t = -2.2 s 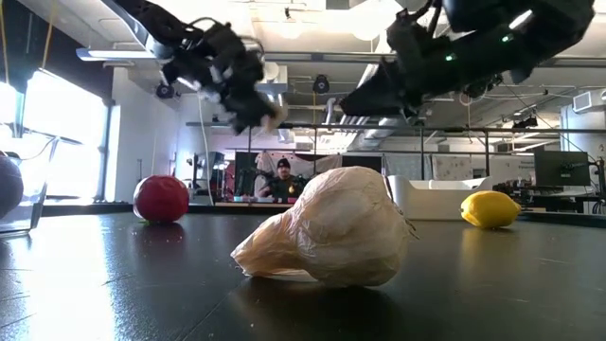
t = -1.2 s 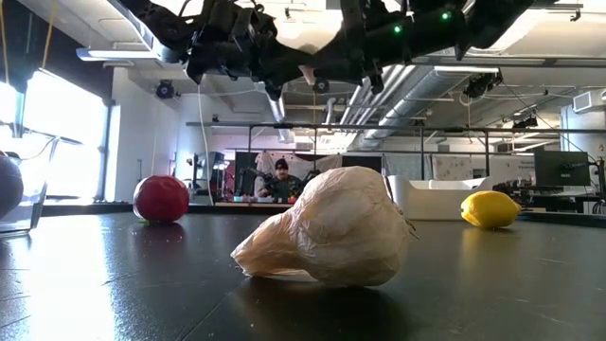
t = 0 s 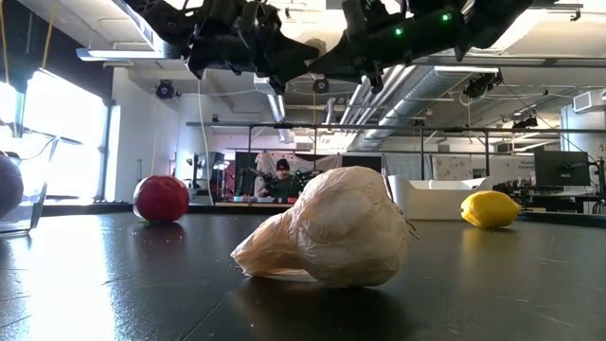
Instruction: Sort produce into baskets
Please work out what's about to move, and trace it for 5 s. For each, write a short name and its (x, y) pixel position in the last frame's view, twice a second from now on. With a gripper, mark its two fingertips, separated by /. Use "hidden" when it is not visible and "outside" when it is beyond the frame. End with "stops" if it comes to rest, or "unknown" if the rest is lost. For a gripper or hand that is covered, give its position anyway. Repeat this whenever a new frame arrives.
garlic bulb: (314, 54) (315, 60) (371, 107) (412, 160) (404, 178) hidden hidden hidden hidden hidden hidden
yellow lemon: (490, 209) (490, 209) (490, 209) (490, 209) (490, 209) (490, 209) (490, 209) (490, 209) (491, 209) (496, 185) (505, 136)
left gripper: (320, 52)/(309, 70) (309, 74)/(312, 91) (296, 98)/(300, 113) (294, 101)/(297, 117) stops
right gripper: (308, 67)/(319, 73) (310, 74)/(321, 78) (374, 116)/(381, 116) (416, 168)/(422, 164) (410, 172)/(421, 172) (417, 155)/(422, 156) (453, 160)/(462, 164) (473, 179)/(472, 178) (488, 202)/(475, 194) (498, 190)/(485, 181) (503, 135)/(493, 131)

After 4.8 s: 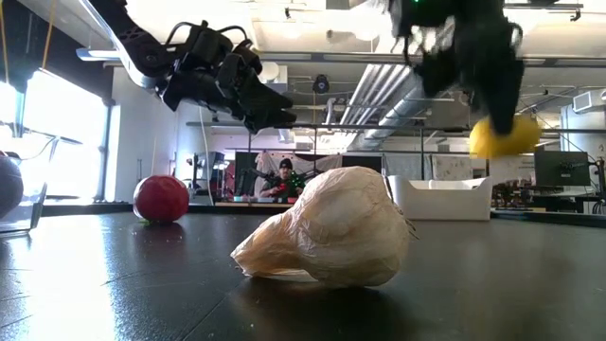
left gripper: (294, 103)/(297, 118) (293, 104)/(297, 119) (293, 105)/(297, 119) (292, 105)/(296, 119) (292, 106)/(296, 119) (274, 97)/(280, 107) (255, 119)/(253, 122) (233, 129)/(230, 130) (205, 117)/(208, 113) (187, 111)/(192, 106) (149, 131)/(155, 128)
right gripper: (503, 135)/(493, 131) outside outside outside outside (465, 136)/(460, 133) (363, 138)/(359, 134) (291, 170)/(288, 165) (248, 189)/(246, 185) (258, 181)/(256, 176) (261, 184)/(259, 178)

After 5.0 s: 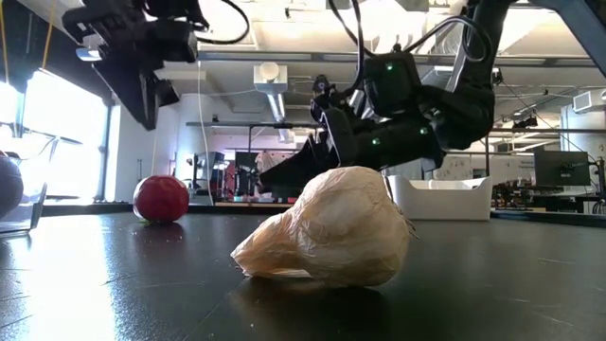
red apple: (161, 199) (161, 199) (161, 199) (162, 196) (126, 130) (83, 95) (45, 131) (8, 167) (0, 174) stops
left gripper: (149, 131)/(155, 128) (149, 164)/(169, 165) (149, 185)/(173, 182) (150, 185)/(173, 181) (107, 107)/(140, 109) (74, 49)/(116, 55) outside outside outside (156, 98)/(185, 70) (180, 77)/(196, 63)
right gripper: (261, 184)/(259, 178) (260, 183)/(258, 177) (259, 183)/(258, 177) (259, 183)/(258, 177) (260, 184)/(258, 178) (260, 185)/(258, 179) (260, 185)/(258, 179) (260, 185)/(258, 179) (261, 182)/(259, 177) (271, 159)/(273, 162) (267, 138)/(275, 151)

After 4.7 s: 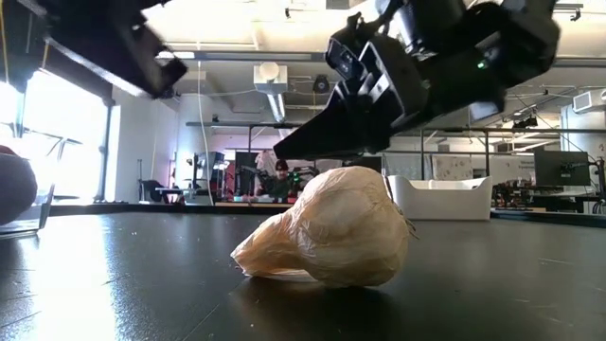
garlic bulb: (331, 232) (331, 232) (331, 232) (331, 232) (328, 232) (319, 205) (373, 142) (438, 124) (454, 163) hidden hidden
left gripper: (156, 98)/(185, 70) (196, 64)/(204, 58) (229, 49)/(223, 56) (244, 64)/(239, 71) (250, 74)/(246, 81) (258, 60)/(254, 67) (271, 47)/(266, 54) (279, 62)/(276, 69) (280, 75)/(277, 82) (279, 76)/(276, 83) (271, 79)/(268, 85)
right gripper: (275, 150)/(278, 156) (262, 130)/(272, 147) (272, 118)/(285, 148) (316, 145)/(325, 173) (340, 204)/(346, 202) (322, 197)/(331, 188) (372, 138)/(380, 133) (430, 126)/(440, 119) (446, 166)/(461, 158) (448, 183)/(465, 176) (444, 185)/(460, 180)

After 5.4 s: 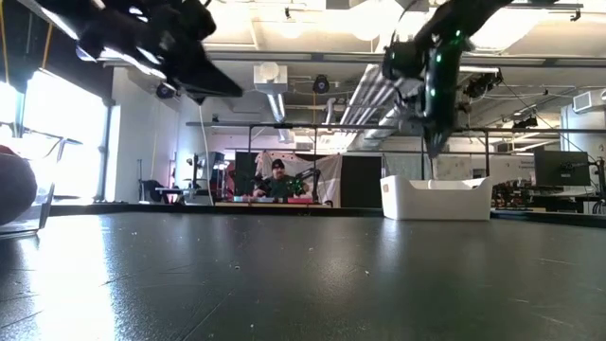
left gripper: (243, 91)/(240, 96) (104, 102)/(111, 100) (59, 127)/(66, 125) (73, 133)/(79, 131) (70, 117)/(77, 115) (53, 112)/(60, 109) (168, 96)/(174, 93) (210, 92)/(214, 92) (226, 93)/(227, 95) (241, 94)/(240, 99) (213, 94)/(212, 99)
right gripper: (431, 157)/(436, 156) (394, 135)/(398, 134) (392, 135)/(396, 134) (392, 135)/(396, 134) (388, 136)/(391, 135) (376, 138)/(380, 138) (354, 145)/(358, 148) (373, 137)/(376, 141) (402, 125)/(405, 130) (431, 113)/(434, 118) (453, 100)/(455, 105)

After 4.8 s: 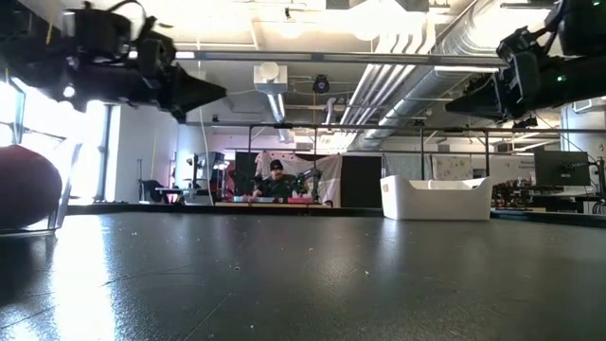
left gripper: (226, 90)/(224, 96) (194, 99)/(192, 105) (171, 87)/(169, 93) (167, 96)/(165, 101) (168, 109)/(166, 115) stops
right gripper: (445, 106)/(448, 111) (465, 91)/(467, 97) (466, 83)/(466, 93) (464, 88)/(463, 100) stops

